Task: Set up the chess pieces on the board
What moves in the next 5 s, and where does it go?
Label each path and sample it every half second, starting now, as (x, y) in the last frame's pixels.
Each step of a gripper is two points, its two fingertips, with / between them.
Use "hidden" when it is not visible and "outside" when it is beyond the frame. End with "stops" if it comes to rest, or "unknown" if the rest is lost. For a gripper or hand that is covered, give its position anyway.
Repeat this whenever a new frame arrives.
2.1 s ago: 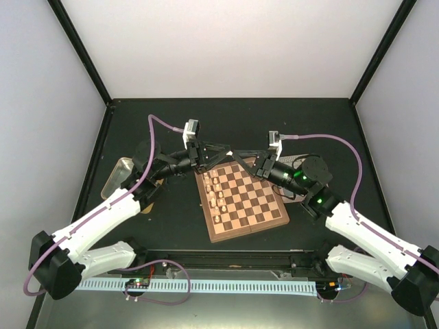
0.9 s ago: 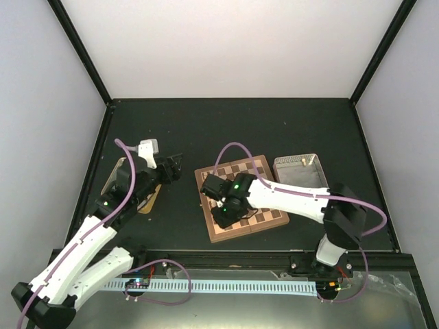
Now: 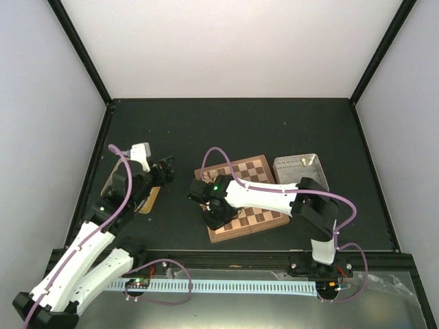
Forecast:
light wooden pawn: (304, 162) (304, 162) hidden hidden hidden hidden hidden (233, 165) (219, 169) (217, 172) hidden
left gripper: (173, 157)/(173, 162) (173, 158)/(173, 162) (174, 159)/(174, 163) (180, 160)/(180, 164) (186, 160)/(185, 164) (187, 158)/(187, 163) (200, 159)/(199, 162) (213, 160)/(212, 162) (219, 164)/(219, 167) stops
right gripper: (209, 175)/(215, 176) (208, 176)/(217, 176) (234, 175)/(237, 182) (296, 165)/(300, 170) (300, 161)/(306, 164) (301, 160)/(305, 163) (272, 163)/(274, 166) (241, 165)/(241, 169) (219, 169)/(219, 173) stops

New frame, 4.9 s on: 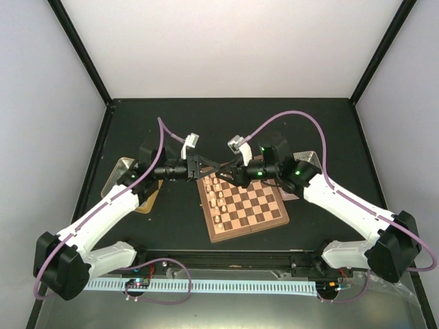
light wooden pawn: hidden (219, 159) (217, 157) (215, 156) hidden hidden hidden hidden (226, 217) stops
left gripper: (220, 165)/(219, 169) (220, 154)/(219, 159) (219, 150)/(217, 155) (214, 151)/(213, 157) (196, 161)/(196, 166) (185, 168)/(185, 172) (184, 168)/(184, 172) (184, 168)/(184, 172) (183, 168)/(183, 172) (186, 165)/(186, 169) (188, 161)/(188, 165)
right gripper: (216, 171)/(215, 175) (221, 158)/(220, 162) (219, 153)/(219, 158) (220, 158)/(219, 162) (229, 185)/(230, 188) (224, 201)/(228, 204) (223, 213)/(228, 213) (223, 208)/(229, 210) (224, 199)/(229, 202) (262, 170)/(267, 174) (290, 148)/(296, 153)

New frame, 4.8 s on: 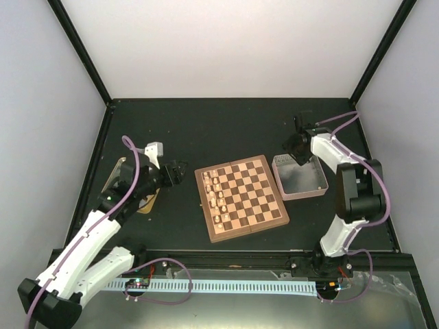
pink metal tray: (300, 175) (304, 171) (311, 171) (309, 173) (309, 175) (309, 175) (310, 173) (311, 173) stops
left gripper: (187, 162)/(187, 167) (189, 159)/(189, 163) (189, 157)/(189, 161) (188, 158)/(188, 162) (187, 158)/(187, 162) (187, 159)/(187, 163) (187, 158)/(187, 163) (187, 159)/(187, 163) (188, 160)/(187, 164) (188, 160)/(187, 164) (198, 161)/(197, 165)
right gripper: (289, 150)/(295, 155) (291, 147)/(296, 152) (287, 155)/(292, 160) (305, 158)/(310, 162) (316, 161)/(322, 164) (317, 162)/(323, 165) (317, 161)/(323, 164) (316, 164)/(322, 166) (319, 161)/(325, 163) (321, 159)/(325, 161) (294, 161)/(297, 164)

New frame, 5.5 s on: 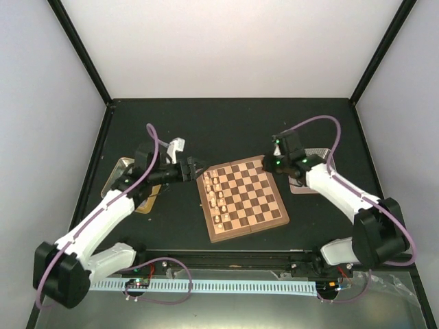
light wooden pawn: hidden hidden hidden (215, 174) hidden hidden hidden (210, 149) (210, 151) (217, 162) hidden
left gripper: (209, 163)/(209, 167) (219, 165)/(218, 169) (221, 169)/(221, 172) (221, 167)/(220, 170) (219, 166)/(219, 169) (217, 162)/(216, 166) (214, 152)/(213, 157) (212, 143)/(210, 150) (212, 145)/(210, 151) (207, 152)/(206, 157) (187, 167)/(187, 172)
right gripper: (263, 162)/(263, 167) (228, 169)/(228, 172) (220, 171)/(219, 175) (217, 174)/(217, 177) (215, 173)/(214, 177) (214, 168)/(213, 171) (213, 158)/(212, 162) (212, 150)/(212, 153) (212, 150)/(212, 153) (219, 161)/(218, 164) (233, 202)/(237, 205)

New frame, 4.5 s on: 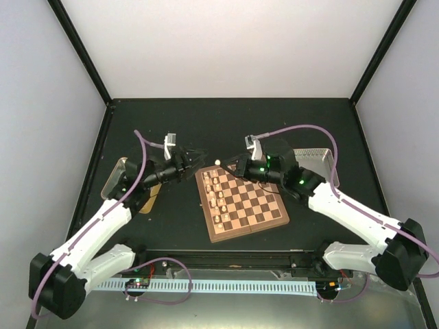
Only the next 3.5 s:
light wooden pawn: (217, 162) hidden hidden hidden hidden hidden (228, 225) (228, 225)
left gripper: (207, 152)/(206, 158) (186, 168)/(186, 173) (181, 171)/(181, 175) (179, 171)/(179, 175) (179, 171)/(179, 175) (179, 171)/(179, 175) (180, 173)/(180, 177) (167, 169)/(165, 174)
right gripper: (219, 162)/(219, 165) (234, 205)/(238, 208) (227, 215)/(231, 218) (224, 221)/(228, 222) (224, 222)/(229, 223) (224, 224)/(230, 224) (223, 209)/(228, 212) (281, 171)/(283, 179)

